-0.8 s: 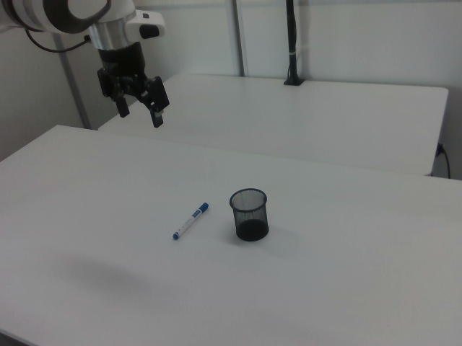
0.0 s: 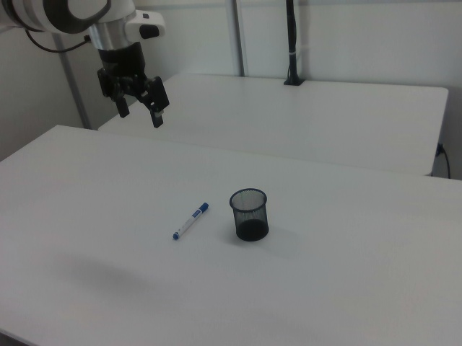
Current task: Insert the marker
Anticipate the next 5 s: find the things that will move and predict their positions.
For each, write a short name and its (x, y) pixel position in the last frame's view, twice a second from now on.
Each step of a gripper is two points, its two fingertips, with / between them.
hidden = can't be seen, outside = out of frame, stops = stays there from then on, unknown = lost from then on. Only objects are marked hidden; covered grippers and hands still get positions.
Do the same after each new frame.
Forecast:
blue and white marker: (191, 221) (191, 221) (191, 221) (191, 221) (191, 221) (191, 221) (191, 221) (201, 196) (212, 171) (236, 175) (247, 184)
gripper: (158, 125)/(128, 116) (158, 125)/(126, 117) (164, 137)/(130, 133) (193, 163)/(162, 160) (207, 192)/(181, 188) (212, 207)/(193, 203) (210, 212)/(195, 209) (205, 210)/(200, 209) (227, 156)/(222, 155) (251, 152)/(246, 151) (262, 163)/(257, 161)

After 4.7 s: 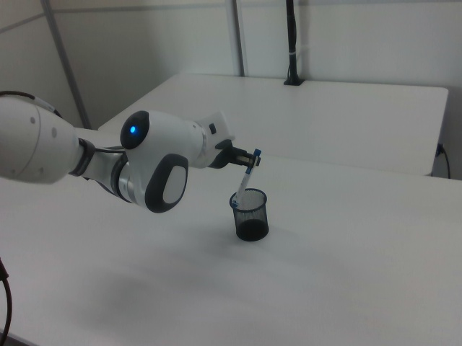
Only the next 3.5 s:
blue and white marker: (247, 177) (248, 189) (249, 200) (249, 207) stops
gripper: (258, 161)/(252, 159) (267, 165)/(262, 164) (274, 167)/(259, 162) (272, 155)/(250, 146) (229, 141)/(205, 132) (179, 141)/(151, 131) (177, 141)/(141, 136) unknown

